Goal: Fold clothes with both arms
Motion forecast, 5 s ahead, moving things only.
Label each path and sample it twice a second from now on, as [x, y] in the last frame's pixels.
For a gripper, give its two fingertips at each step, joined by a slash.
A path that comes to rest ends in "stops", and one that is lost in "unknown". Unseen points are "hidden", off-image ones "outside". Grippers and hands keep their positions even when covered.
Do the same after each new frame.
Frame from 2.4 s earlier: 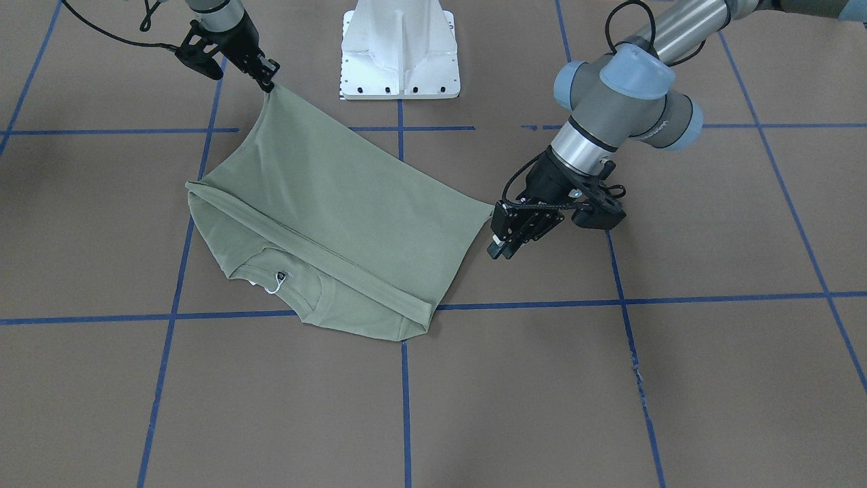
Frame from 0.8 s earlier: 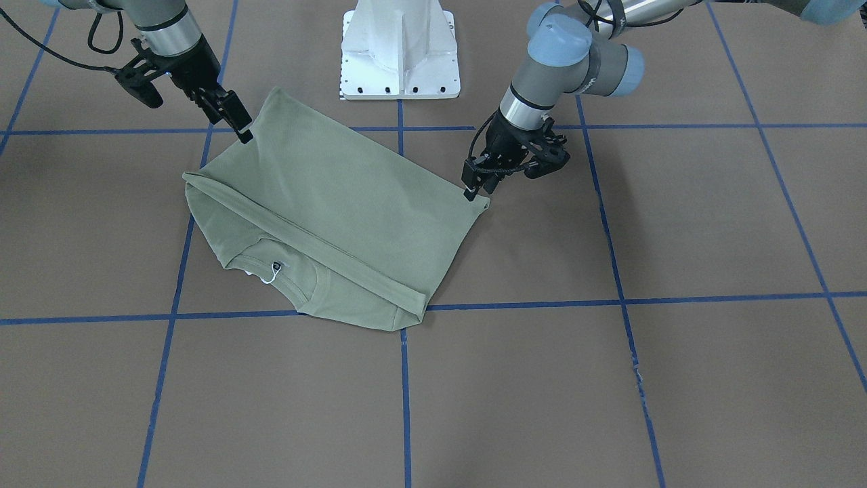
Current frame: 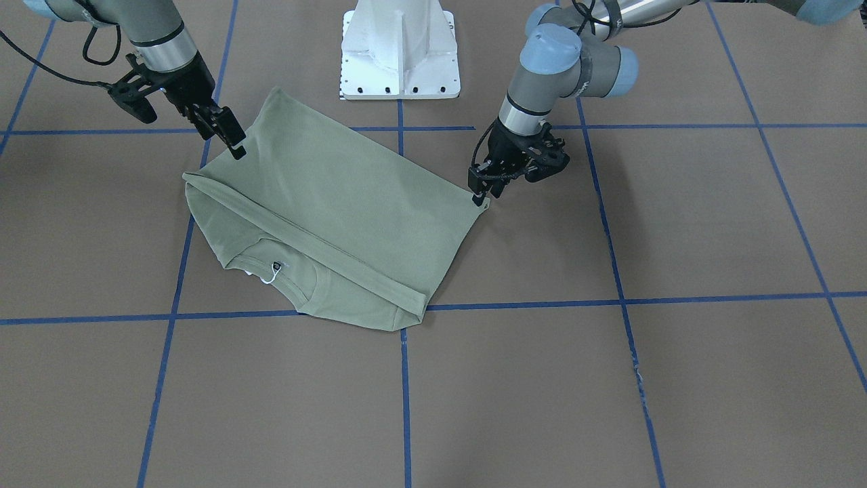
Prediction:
green T-shirt: [328, 220] [331, 220] [334, 221] [353, 236] [387, 266] [421, 296] [440, 313] stops
robot's left gripper: [491, 199]/[474, 206] [490, 206]/[478, 211] [489, 213]/[488, 214] [554, 276]/[553, 276] [567, 405]/[566, 405] [565, 446]/[564, 447] [560, 456]/[558, 457] [564, 418]/[550, 421] [578, 396]/[564, 398] [584, 390]/[570, 392] [585, 386]/[570, 387]
robot's right gripper: [242, 157]/[213, 140] [242, 157]/[213, 139] [244, 157]/[214, 139] [248, 155]/[218, 138] [252, 158]/[223, 142] [267, 163]/[238, 149] [306, 181]/[274, 167] [353, 188]/[311, 181] [387, 188]/[341, 195] [397, 185]/[355, 197] [385, 187]/[344, 198]

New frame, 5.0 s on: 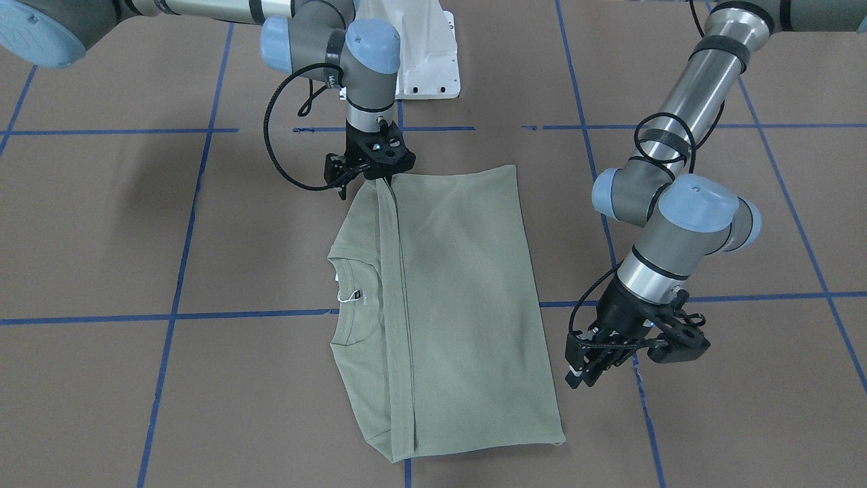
robot's left gripper: [585, 386]/[570, 387] [584, 383]/[569, 385] [583, 379]/[567, 381] [581, 365]/[566, 366] [581, 364]/[566, 364] [582, 363]/[567, 363] [582, 359]/[567, 360] [586, 352]/[570, 352] [586, 351]/[570, 351] [585, 351]/[570, 351] [580, 345]/[564, 345]
robot's right gripper: [385, 187]/[344, 198] [324, 188]/[281, 201] [340, 184]/[297, 198] [390, 206]/[347, 219] [386, 220]/[344, 232] [322, 217]/[278, 231] [340, 225]/[294, 238] [378, 277]/[331, 289] [393, 308]/[346, 318] [329, 344]/[278, 358] [323, 338]/[268, 352]

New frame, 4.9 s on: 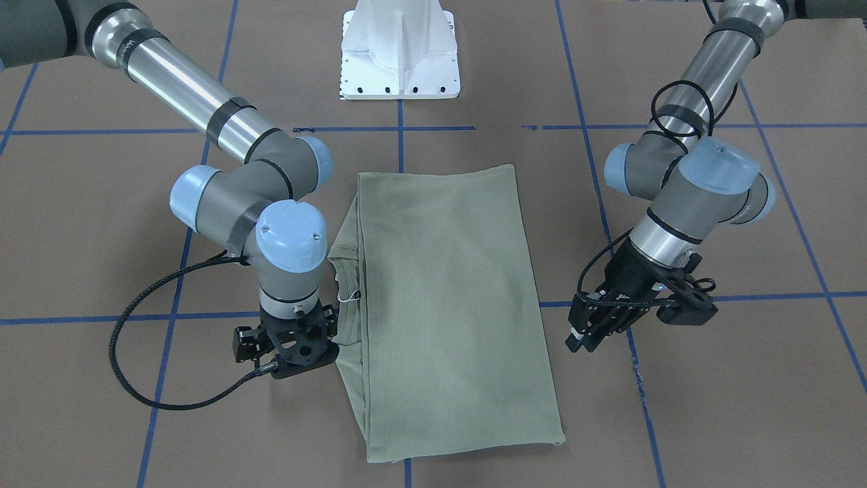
green T-shirt: [440, 313] [440, 313] [440, 313] [440, 313] [440, 313] [439, 311] [434, 304] [423, 282] [415, 265] stops
robot's left gripper: [582, 348]/[567, 348] [580, 326]/[565, 325] [583, 312]/[569, 310] [583, 311]/[569, 309] [582, 310]/[568, 309] [582, 310]/[567, 309] [581, 309]/[566, 307] [536, 265]/[523, 264] [525, 187]/[513, 186] [514, 156]/[500, 158] [494, 146]/[479, 150]
robot's right gripper: [312, 348]/[257, 364] [362, 279]/[311, 282] [394, 214]/[355, 203] [388, 195]/[357, 180] [387, 192]/[358, 178] [379, 189]/[370, 185] [371, 183]/[369, 181] [358, 147]/[356, 146] [355, 135]/[353, 134] stops

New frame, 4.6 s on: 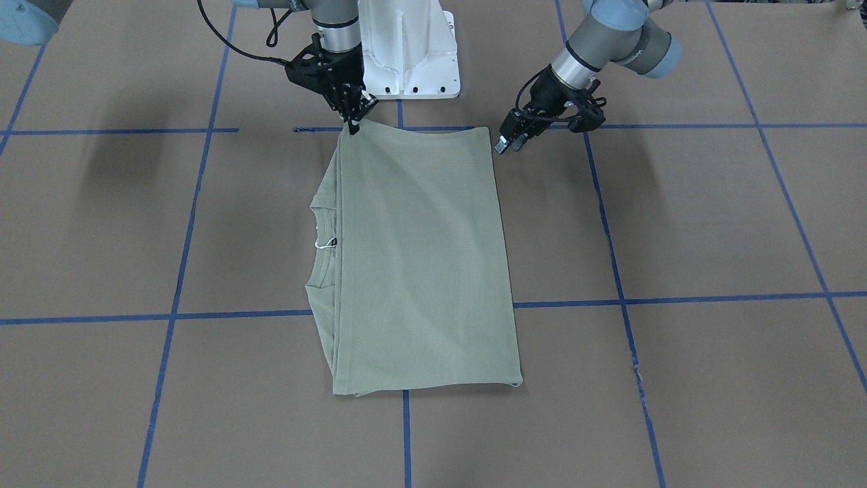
green T-shirt: [415, 263] [415, 263] [415, 263] [415, 263] [414, 261] [407, 243] [405, 243] [407, 262] [409, 276] [411, 285] [415, 291]
robot's left gripper: [510, 153]/[496, 155] [491, 144]/[477, 148] [487, 138]/[473, 143] [485, 138]/[474, 142] [476, 137]/[476, 138] [460, 101]/[460, 101] [460, 94]/[459, 94] [472, 155]/[471, 155] [488, 232]/[487, 233] [507, 292]/[507, 292] [512, 319]/[512, 320]
robot's right gripper: [355, 134]/[353, 132] [356, 132]/[354, 131] [356, 132]/[354, 131] [357, 132]/[354, 131] [356, 130]/[354, 129] [341, 112]/[338, 111] [335, 128]/[333, 127] [335, 199]/[333, 198] [344, 272]/[342, 270] [346, 306]/[343, 304] [344, 324]/[338, 320]

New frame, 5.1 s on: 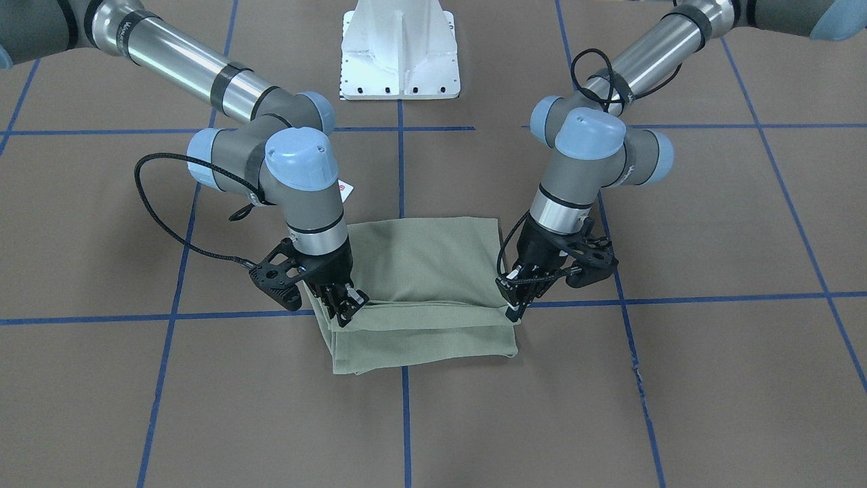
green T-shirt: [416, 293] [443, 314] stops
robot's left gripper: [519, 337]/[518, 337] [573, 383]/[564, 386] [615, 379]/[584, 388] [740, 356]/[686, 350] outside/[866, 315] outside outside outside outside outside outside
robot's right gripper: [339, 341]/[324, 332] [298, 395]/[254, 375] [253, 398]/[206, 380] [93, 386]/[35, 380] outside outside outside outside stops

